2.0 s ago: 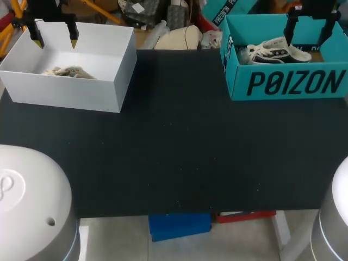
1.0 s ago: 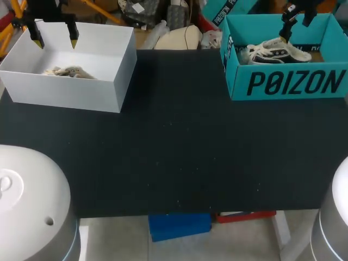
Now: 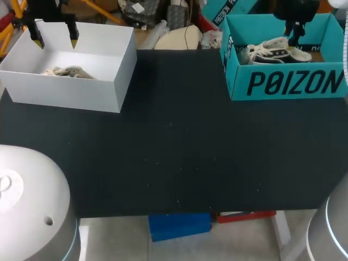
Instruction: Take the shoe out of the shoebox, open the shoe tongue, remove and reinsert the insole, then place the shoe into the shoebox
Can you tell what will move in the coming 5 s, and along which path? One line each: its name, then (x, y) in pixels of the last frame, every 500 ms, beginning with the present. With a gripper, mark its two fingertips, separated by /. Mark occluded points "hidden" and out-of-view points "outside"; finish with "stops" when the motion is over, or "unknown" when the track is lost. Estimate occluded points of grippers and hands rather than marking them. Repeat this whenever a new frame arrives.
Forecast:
black and white sneaker: (276, 57) (276, 57) (276, 57) (276, 57) (278, 54) (283, 39) (282, 17) (251, 12) (196, 41) (170, 93) (166, 126)
robot's right gripper: (287, 49)/(286, 37) (282, 55)/(283, 47) (280, 60)/(281, 54) (277, 66)/(278, 62) (280, 62)/(280, 62) (290, 44)/(290, 44) (290, 22)/(290, 22) (264, 14)/(264, 14) (199, 52)/(199, 52) (173, 104)/(174, 104) (168, 136)/(168, 136)

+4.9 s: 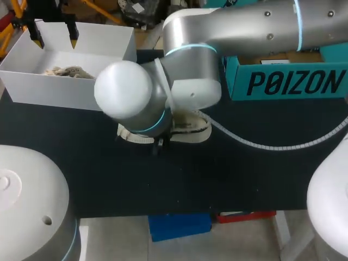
black and white sneaker: (165, 124) (170, 134) (174, 137) stops
robot's right gripper: (168, 133)/(168, 133) (173, 143)/(173, 143) (178, 148)/(179, 144) (175, 140)/(178, 116) (194, 122)/(193, 94) (208, 119)/(205, 91) (209, 119)/(206, 92) (210, 122)/(208, 96) (214, 131)/(215, 107) (210, 143)/(214, 121) (205, 147)/(208, 126)

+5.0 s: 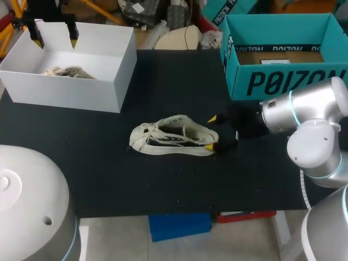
robot's left gripper: (44, 47)/(73, 47) (44, 47)/(73, 47) (44, 47)/(73, 47) (45, 44)/(73, 45) (87, 64)/(116, 62) (106, 79)/(136, 81) (113, 87)/(143, 91) (137, 114)/(166, 123) (154, 123)/(181, 133) (161, 127)/(186, 139) (161, 128)/(178, 137)
robot's right gripper: (205, 147)/(208, 126) (198, 153)/(200, 132) (196, 156)/(198, 135) stops

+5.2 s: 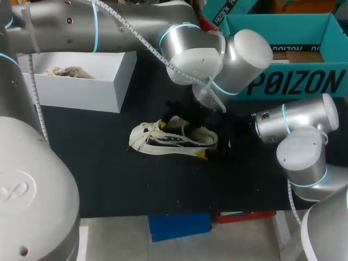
robot's left gripper: (164, 127)/(177, 134) (168, 131)/(177, 136) (175, 131)/(176, 131) (164, 118)/(165, 118) (140, 114)/(149, 117) (117, 115)/(143, 122) (114, 121)/(141, 127) (132, 105)/(148, 110) (150, 121)/(151, 121) (153, 121)/(153, 121) (167, 119)/(167, 119)

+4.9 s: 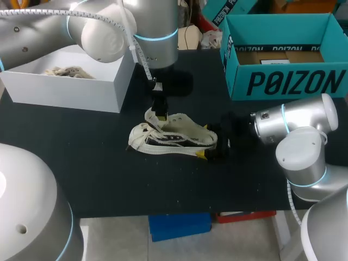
robot's left gripper: (164, 120)/(164, 120) (173, 121)/(173, 121) (179, 132)/(179, 132) (178, 147)/(178, 147) (180, 149)/(180, 149) (181, 151)/(181, 152) (180, 147)/(179, 151) (176, 139)/(174, 149) (178, 134)/(178, 143) (179, 141)/(179, 143) (176, 139)/(176, 140)

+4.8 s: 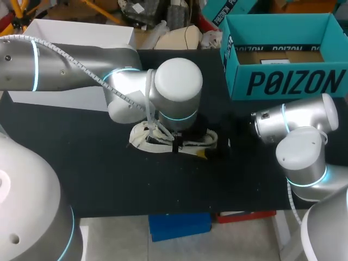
blue insole: hidden (176, 137) (177, 133) (184, 137) (185, 139) (186, 139) (186, 140) (187, 139) (186, 138) (193, 129) (192, 115)
robot's left gripper: (178, 139)/(178, 141) (174, 136)/(174, 137) (174, 131)/(174, 132) (182, 136)/(182, 138) (186, 133)/(182, 143) (191, 135)/(187, 143) (199, 137)/(197, 145) (203, 136)/(202, 142) (200, 140)/(200, 142) (202, 129)/(202, 131) (208, 104)/(208, 106)

